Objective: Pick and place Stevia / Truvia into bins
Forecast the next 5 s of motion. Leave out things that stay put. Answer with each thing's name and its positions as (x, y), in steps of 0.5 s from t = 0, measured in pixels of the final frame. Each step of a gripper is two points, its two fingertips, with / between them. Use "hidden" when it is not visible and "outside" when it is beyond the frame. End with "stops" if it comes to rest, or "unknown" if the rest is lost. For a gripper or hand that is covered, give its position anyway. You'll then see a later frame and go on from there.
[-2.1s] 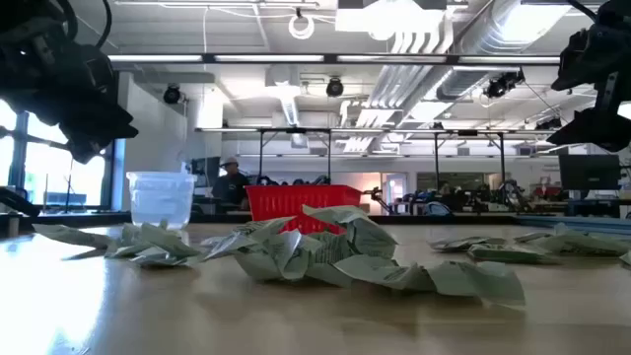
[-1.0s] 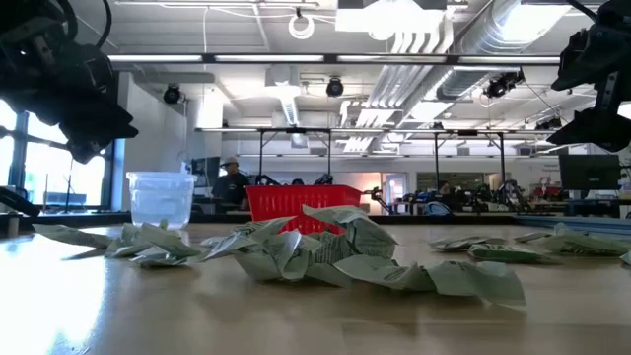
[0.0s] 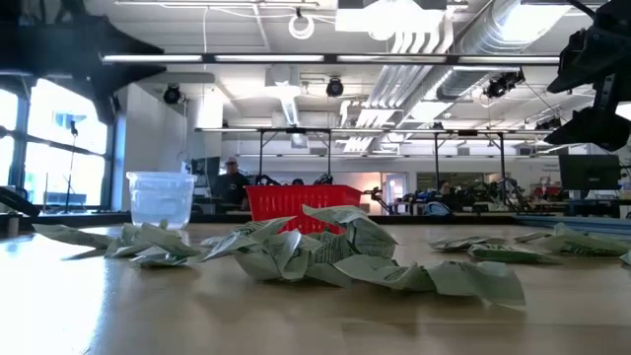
light green sweetener packet: (166, 230) (166, 230) (166, 230) (166, 230) (168, 231) (169, 232) (223, 200) (294, 170) hidden hidden hidden
robot's left gripper: (168, 72)/(166, 52) (165, 72)/(166, 53) (145, 94)/(145, 82) (153, 191)/(178, 181) (159, 222)/(185, 217) (157, 240)/(167, 240) (242, 180)/(245, 179) (312, 160)/(324, 151) (263, 160)/(276, 146) (228, 153)/(238, 144) (174, 141)/(182, 132)
robot's right gripper: (549, 92)/(546, 141) (531, 105)/(534, 139) (510, 13)/(503, 72) (504, 36)/(505, 91) (501, 55)/(508, 106) (502, 60)/(510, 110) (502, 59)/(511, 110) (504, 65)/(516, 117) (483, 113)/(513, 162) (515, 217)/(566, 237) (513, 235)/(550, 235)

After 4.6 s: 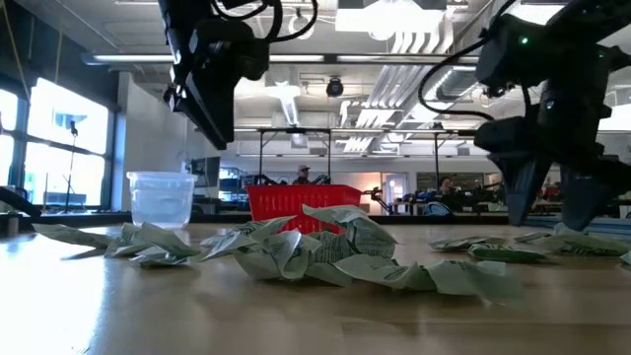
light green sweetener packet: (537, 238) (537, 238) (537, 238) (472, 195) (385, 137) hidden hidden hidden hidden hidden hidden
light green sweetener packet: (572, 234) (572, 234) (572, 234) (570, 234) (568, 235) (568, 235) (568, 235) (568, 235) (568, 235) (568, 235) (547, 235)
robot's left gripper: (221, 149)/(230, 141) (172, 134)/(178, 125) (173, 130)/(179, 121) (159, 135)/(165, 129) (150, 98)/(154, 88) (106, 91)/(106, 80) (105, 85)/(104, 74) (145, 88)/(136, 71) (163, 69)/(156, 47) (164, 77)/(162, 57) (169, 79)/(168, 60)
robot's right gripper: (514, 227)/(563, 243) (517, 233)/(552, 234) (531, 259)/(562, 256) (517, 250)/(518, 250) (340, 130)/(340, 130) (301, 143)/(331, 154) (558, 153)/(548, 148) outside outside outside outside

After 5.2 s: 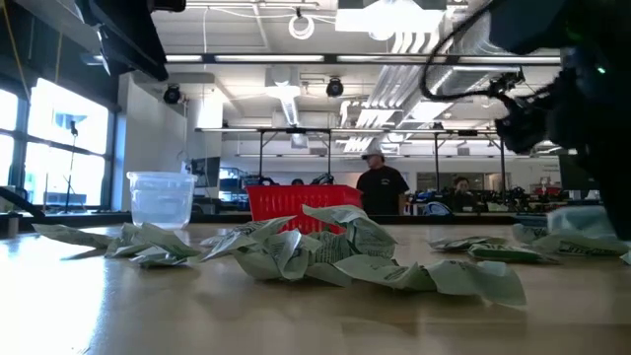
light green sweetener packet: (73, 237) (73, 237) (73, 237) (74, 237) (75, 237) (81, 235) (198, 168) (282, 118) hidden hidden hidden
robot's left gripper: (165, 81)/(164, 63) (142, 84)/(139, 67) (108, 101)/(106, 89) (82, 173)/(75, 161) (61, 231)/(48, 224) (75, 253)/(72, 256) (183, 151)/(183, 151) (288, 158)/(288, 156) (207, 174)/(186, 163) (159, 173)/(99, 168) (159, 246)/(100, 255)
robot's right gripper: outside (376, 115)/(376, 115) (306, 139)/(327, 149) (357, 120)/(394, 131) (397, 123)/(447, 136) (396, 127)/(443, 136) (399, 118)/(443, 126) (463, 112)/(502, 119) (457, 118)/(482, 121) (496, 142)/(495, 138) (571, 163)/(568, 152)

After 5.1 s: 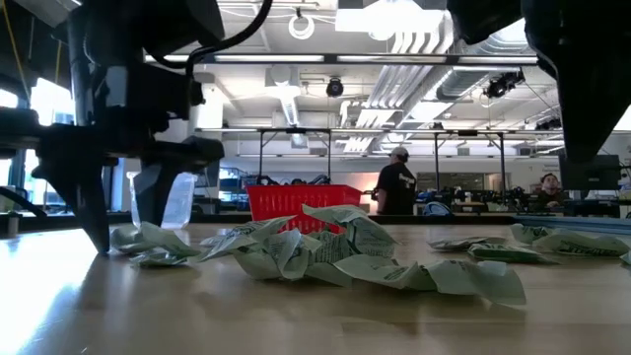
light green sweetener packet: (132, 240) (180, 178) (267, 142) (321, 183) hidden hidden hidden hidden hidden hidden hidden
light green sweetener packet: (532, 235) (532, 235) (532, 235) (532, 235) (531, 235) (528, 235) (485, 212) (390, 150) (344, 142) hidden hidden
robot's left gripper: (154, 253)/(102, 261) (141, 228)/(131, 229) (289, 144)/(287, 143) (288, 157)/(285, 149) (212, 127)/(211, 119) (160, 142)/(159, 136) (154, 141)/(154, 134) (153, 119)/(153, 112) (128, 102)/(129, 96) (111, 128)/(110, 123) (132, 126)/(129, 120)
robot's right gripper: (576, 162)/(574, 151) (535, 137)/(559, 128) (606, 159)/(620, 158) outside/(618, 187) (563, 223)/(527, 211) (556, 247)/(527, 241) (522, 247)/(520, 247) (373, 142)/(374, 142) (299, 152)/(302, 154) (354, 136)/(364, 142) (557, 183)/(532, 179)

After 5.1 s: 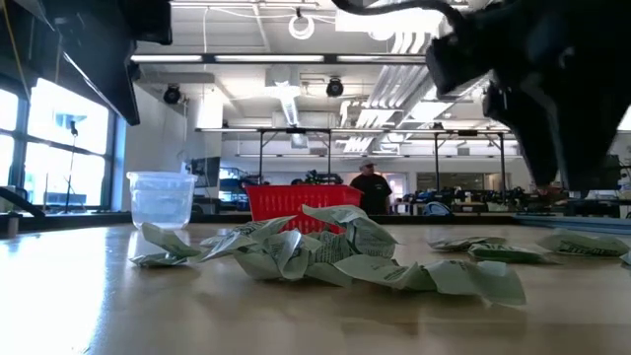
red plastic basket: (304, 209) (304, 209) (304, 209) (304, 209) (304, 209) (304, 209) (304, 209) (306, 209) (311, 209) (317, 209) (317, 209)
light green sweetener packet: (583, 245) (583, 244) (582, 243) (556, 227) (431, 181) (312, 150) hidden hidden hidden hidden hidden
light green sweetener packet: (219, 242) (219, 242) (219, 242) (219, 242) (219, 242) (219, 242) (219, 242) (221, 241) (224, 240) (229, 235) (233, 221)
robot's left gripper: (138, 124)/(134, 117) (177, 120)/(174, 110) (182, 131)/(181, 121) (181, 131)/(182, 121) (152, 142)/(151, 134) (142, 132)/(139, 122) (186, 181)/(167, 180) (224, 227)/(202, 231) (251, 239)/(229, 243) (267, 237)/(250, 242) (240, 247)/(235, 249)
robot's right gripper: (571, 195)/(541, 191) (556, 226)/(532, 215) (582, 264)/(553, 248) (576, 276)/(570, 273) (366, 134)/(366, 135) (295, 139)/(307, 147) (394, 122)/(410, 131) (415, 108)/(435, 120) (419, 109)/(438, 119) (423, 110)/(442, 119) (428, 114)/(445, 119)

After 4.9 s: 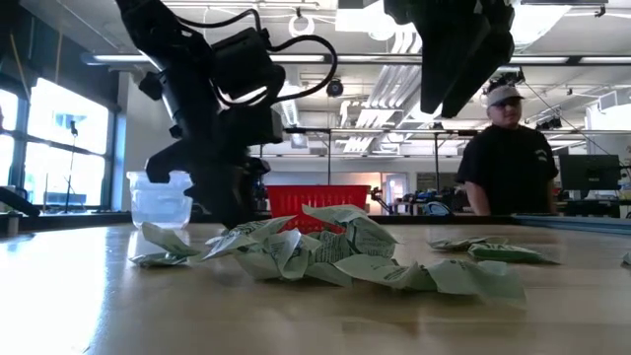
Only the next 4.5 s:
light green sweetener packet: (233, 233) (237, 174) (326, 149) hidden hidden hidden hidden hidden hidden hidden
light green sweetener packet: (628, 258) (628, 258) (628, 258) (628, 258) (626, 259) (605, 258) (562, 252) hidden hidden hidden
light green sweetener packet: hidden hidden hidden hidden hidden hidden (615, 252) (609, 253) (604, 254) (602, 254)
green Stevia packet: (512, 254) (512, 254) (512, 254) (512, 254) (512, 254) (505, 254) (480, 253) stops
robot's left gripper: (248, 250)/(238, 254) (254, 171)/(252, 171) (325, 159)/(324, 157) (218, 136)/(210, 129) (202, 130)/(198, 125) (198, 131)/(195, 126) (198, 131)/(195, 126) (197, 132)/(194, 127) (175, 132)/(170, 128) (190, 137)/(181, 134)
robot's right gripper: (426, 112)/(444, 120) (438, 113)/(453, 117) (484, 102)/(498, 108) outside/(616, 165) outside/(606, 215) outside/(593, 256) (560, 255)/(552, 253) (456, 161)/(456, 161) (329, 168)/(336, 172) (498, 156)/(478, 162)

